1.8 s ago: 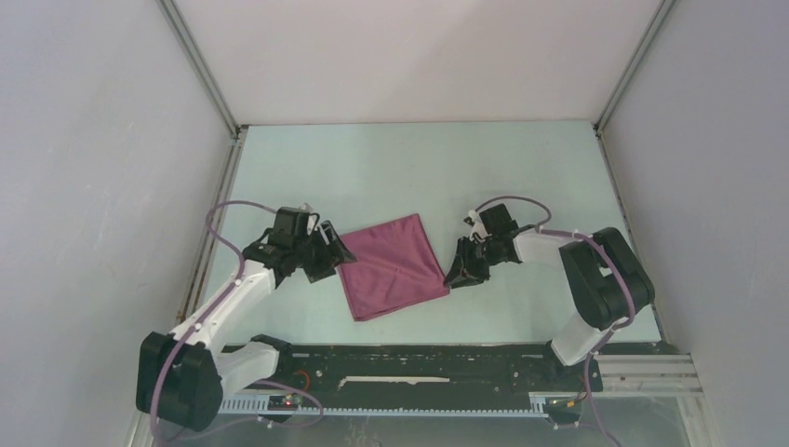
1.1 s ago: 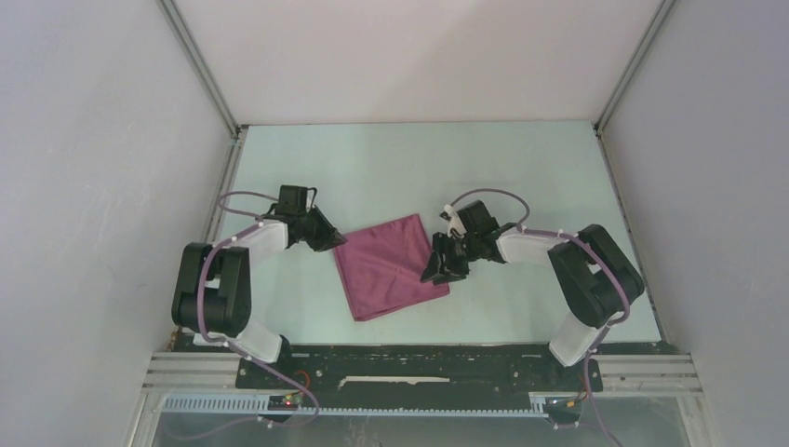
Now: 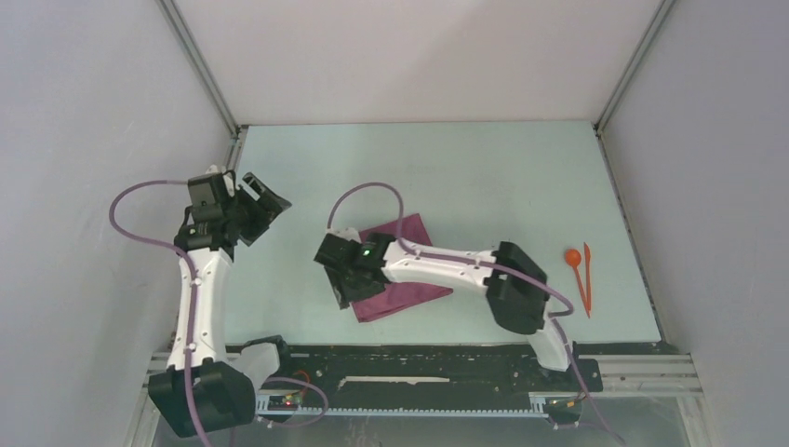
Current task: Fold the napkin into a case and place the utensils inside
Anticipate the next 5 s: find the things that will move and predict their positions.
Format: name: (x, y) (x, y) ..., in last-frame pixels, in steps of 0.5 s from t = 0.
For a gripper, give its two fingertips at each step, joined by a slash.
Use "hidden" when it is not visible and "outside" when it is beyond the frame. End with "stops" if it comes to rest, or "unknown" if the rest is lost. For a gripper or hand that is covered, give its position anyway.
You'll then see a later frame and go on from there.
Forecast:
maroon cloth napkin: (391, 268) (391, 268) (392, 267) (394, 266) (397, 264) (400, 259) (402, 258) (406, 259) (411, 261) stops
robot's left gripper: (269, 225)/(288, 203) (269, 229)/(288, 207) (272, 226)/(289, 204) (272, 226)/(289, 204) (289, 249)/(304, 226) (325, 268)/(335, 242) (337, 253)/(344, 237) (353, 235)/(354, 233) (375, 221)/(377, 220) (387, 222)/(388, 221) (390, 225)/(391, 225)
robot's right gripper: (348, 304)/(368, 295) (348, 312)/(367, 304) (356, 318)/(374, 309) (371, 310)/(372, 310) (375, 303)/(375, 303) (376, 292)/(376, 292) (383, 286)/(383, 286) (392, 292)/(392, 292) (406, 298)/(406, 298) (413, 297)/(413, 297) (414, 298)/(415, 298)

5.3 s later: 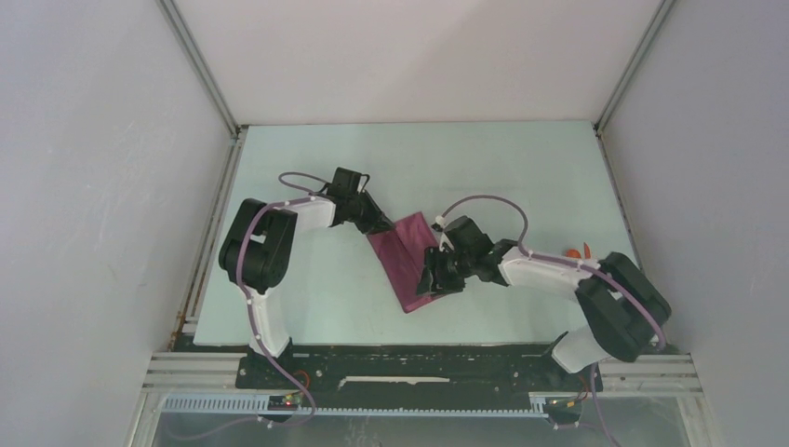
robot's left gripper: (393, 227)/(394, 226) (394, 228)/(395, 228) (395, 227)/(395, 226) (397, 228)/(397, 227) (386, 208)/(395, 200) (389, 224)/(389, 224) (392, 224)/(392, 224) (393, 225)/(393, 225) (393, 225)/(393, 225) (394, 226)/(394, 226) (392, 221)/(393, 219)
robot's right gripper: (416, 294)/(429, 294) (399, 283)/(412, 282) (379, 278)/(392, 278) (381, 282)/(392, 283) (388, 278)/(398, 279) (388, 277)/(398, 279) (385, 278)/(395, 280) (366, 255)/(376, 257) (372, 269)/(383, 271) (391, 294)/(401, 297) (425, 270)/(440, 272)

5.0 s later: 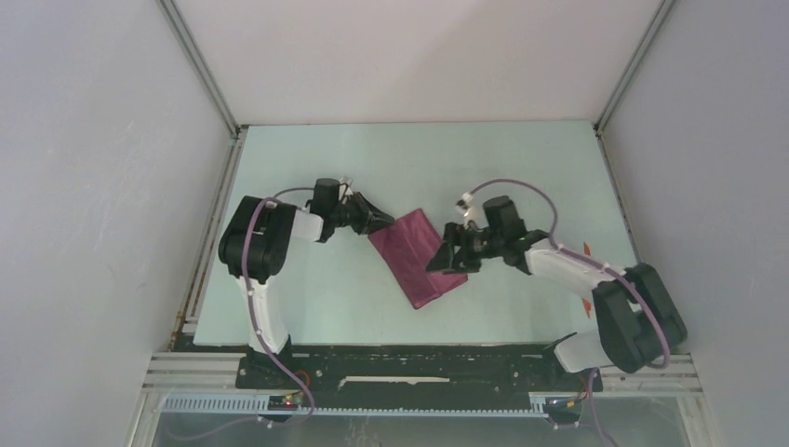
robot's left gripper: (392, 221)/(393, 218) (394, 224)/(403, 215) (398, 267)/(410, 262) (430, 271)/(454, 270) (442, 297)/(457, 297) (447, 299)/(451, 300) (436, 302)/(436, 302) (442, 300)/(442, 300) (439, 299)/(439, 299) (443, 298)/(443, 298) (449, 298)/(450, 298)
robot's right gripper: (427, 269)/(442, 271) (458, 264)/(473, 270) (455, 287)/(456, 288) (473, 261)/(488, 272) (484, 266)/(501, 277) (474, 269)/(490, 280) (446, 262)/(458, 273) (432, 253)/(442, 264) (432, 250)/(441, 260) (435, 249)/(440, 255) (438, 249)/(438, 249)

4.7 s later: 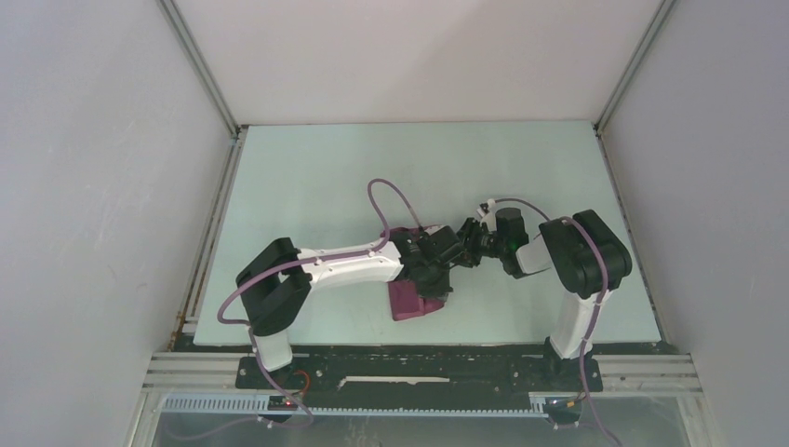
robot's left gripper: (445, 298)/(445, 298) (446, 301)/(455, 300) (391, 270)/(408, 263) (390, 280)/(395, 276) (400, 276)/(403, 274) (394, 275)/(398, 272) (382, 277)/(388, 272) (383, 237)/(401, 225) (378, 246)/(397, 235) (385, 238)/(397, 231) (390, 234)/(390, 234)
robot's right gripper: (435, 249)/(440, 255) (438, 248)/(438, 248) (434, 249)/(434, 249) (425, 248)/(425, 248) (409, 250)/(409, 250) (406, 257)/(406, 257) (403, 258)/(403, 258) (399, 257)/(399, 257) stops

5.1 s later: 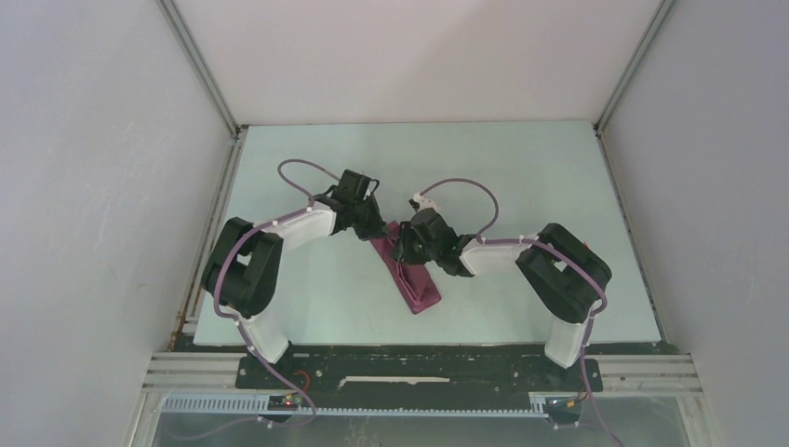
robot's left gripper: (389, 234)/(389, 234) (385, 233)/(385, 233) (384, 233)/(384, 233) (381, 233)/(382, 233) (382, 233)/(382, 233) (382, 233)/(382, 233) (382, 232)/(382, 232) (383, 232)/(383, 232) (374, 235)/(385, 229) (365, 243)/(373, 240) (371, 242)/(380, 241)
robot's right gripper: (391, 254)/(399, 254) (390, 242)/(403, 239) (384, 232)/(396, 229) (380, 240)/(389, 237) (380, 243)/(393, 239) (383, 243)/(394, 239) (380, 237)/(385, 234) stops

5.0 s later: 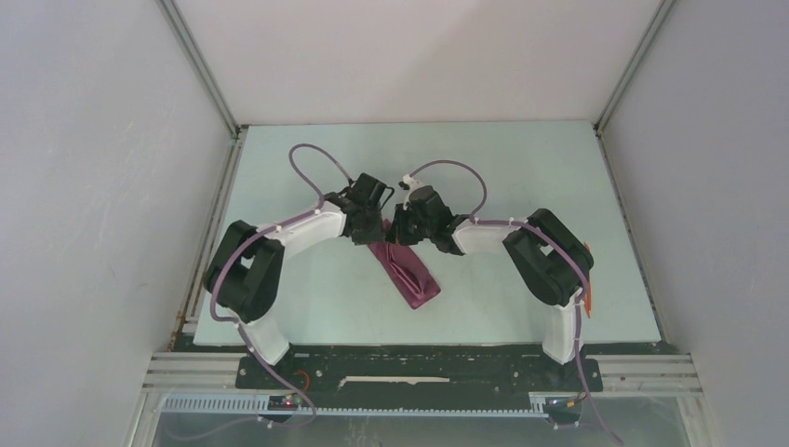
robot's left gripper: (372, 241)/(380, 240) (372, 242)/(379, 242) (373, 242)/(373, 242) (370, 240)/(370, 240) (374, 240)/(374, 240) (367, 242)/(367, 242) (357, 249)/(357, 249) stops
robot's right gripper: (385, 239)/(385, 239) (385, 239)/(385, 239) (383, 242)/(383, 242) (386, 250)/(386, 250) (378, 247)/(378, 247) (370, 245)/(370, 245) (364, 248)/(367, 248) (365, 248)/(373, 248) (364, 244)/(369, 244) (361, 249)/(362, 249) (353, 245)/(357, 245)

